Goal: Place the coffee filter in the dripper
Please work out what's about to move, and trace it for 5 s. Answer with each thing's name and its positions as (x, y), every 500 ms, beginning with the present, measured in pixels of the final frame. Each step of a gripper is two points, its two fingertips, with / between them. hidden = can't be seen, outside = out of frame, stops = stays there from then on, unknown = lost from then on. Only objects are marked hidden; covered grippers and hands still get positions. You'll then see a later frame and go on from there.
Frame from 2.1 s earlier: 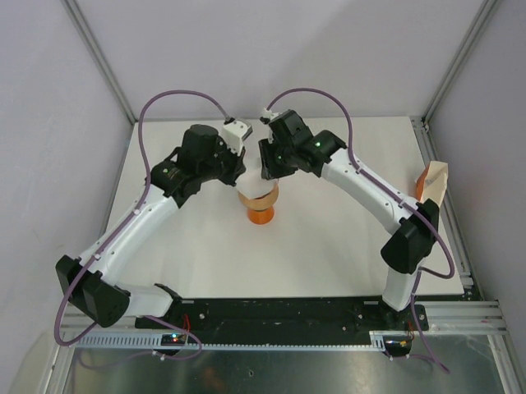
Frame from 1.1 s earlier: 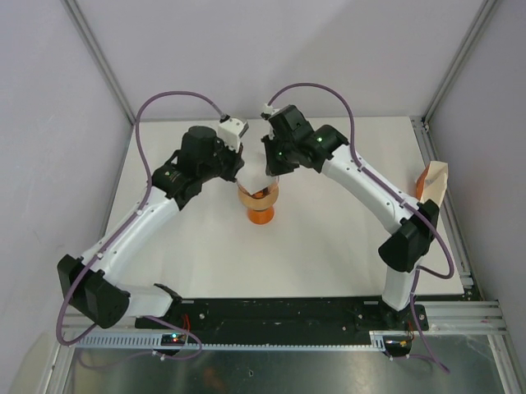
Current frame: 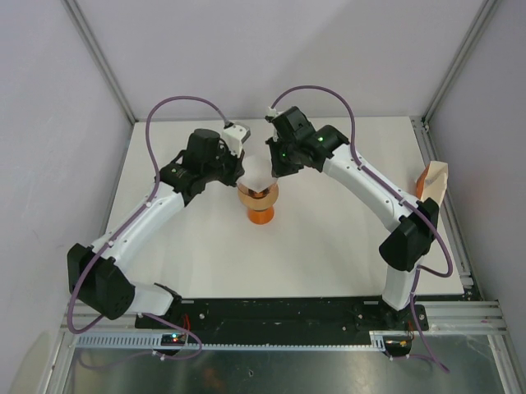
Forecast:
orange dripper with wooden collar: (259, 195) (259, 195) (259, 195) (258, 195) (258, 195) (257, 195) (257, 195) (257, 195) (257, 194) (257, 189) (256, 185)
robot's left gripper: (243, 171)/(243, 171) (237, 168)/(247, 174) (229, 163)/(245, 173) (235, 169)/(244, 175) (240, 172)/(245, 175) (239, 173)/(244, 177) (236, 175)/(243, 180) (236, 176)/(243, 180) (238, 176)/(241, 177) (241, 170)/(243, 171) (240, 166)/(242, 167)

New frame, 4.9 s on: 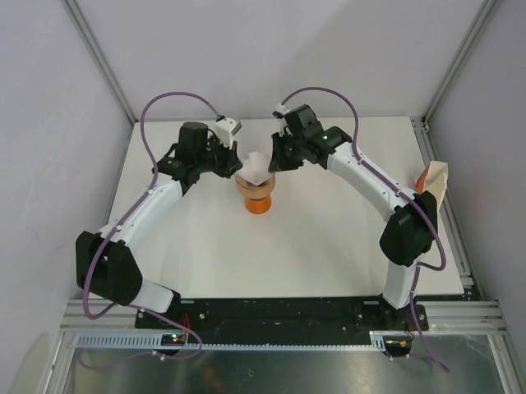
robot's left gripper: (241, 166)/(242, 167) (241, 164)/(243, 165) (242, 161)/(244, 162) (241, 162)/(244, 164) (238, 172)/(245, 176) (231, 169)/(244, 176) (228, 168)/(242, 174) (225, 164)/(242, 172) (221, 158)/(243, 168) (160, 131)/(188, 135) (145, 171)/(172, 169)
robot's right gripper: (271, 171)/(271, 171) (270, 169)/(270, 169) (270, 166)/(271, 166) (270, 165)/(270, 165) (265, 168)/(265, 168) (265, 170)/(266, 170) (263, 172)/(268, 171) (261, 172)/(269, 170) (259, 168)/(272, 165) (322, 140)/(352, 137) (344, 168)/(372, 168)

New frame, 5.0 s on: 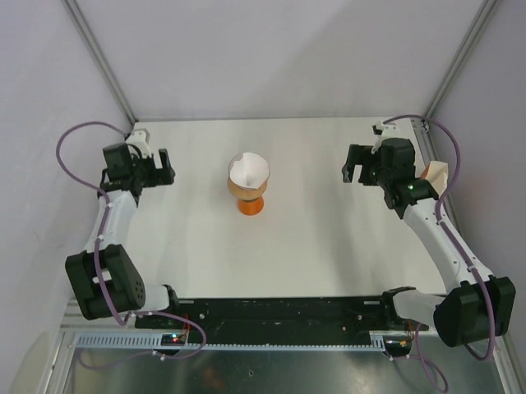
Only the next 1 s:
robot's left gripper: (147, 174)/(173, 172) (162, 192)/(186, 191) (168, 196)/(191, 196)
robot's right gripper: (344, 169)/(372, 170) (346, 185)/(373, 185) (353, 194)/(379, 195)

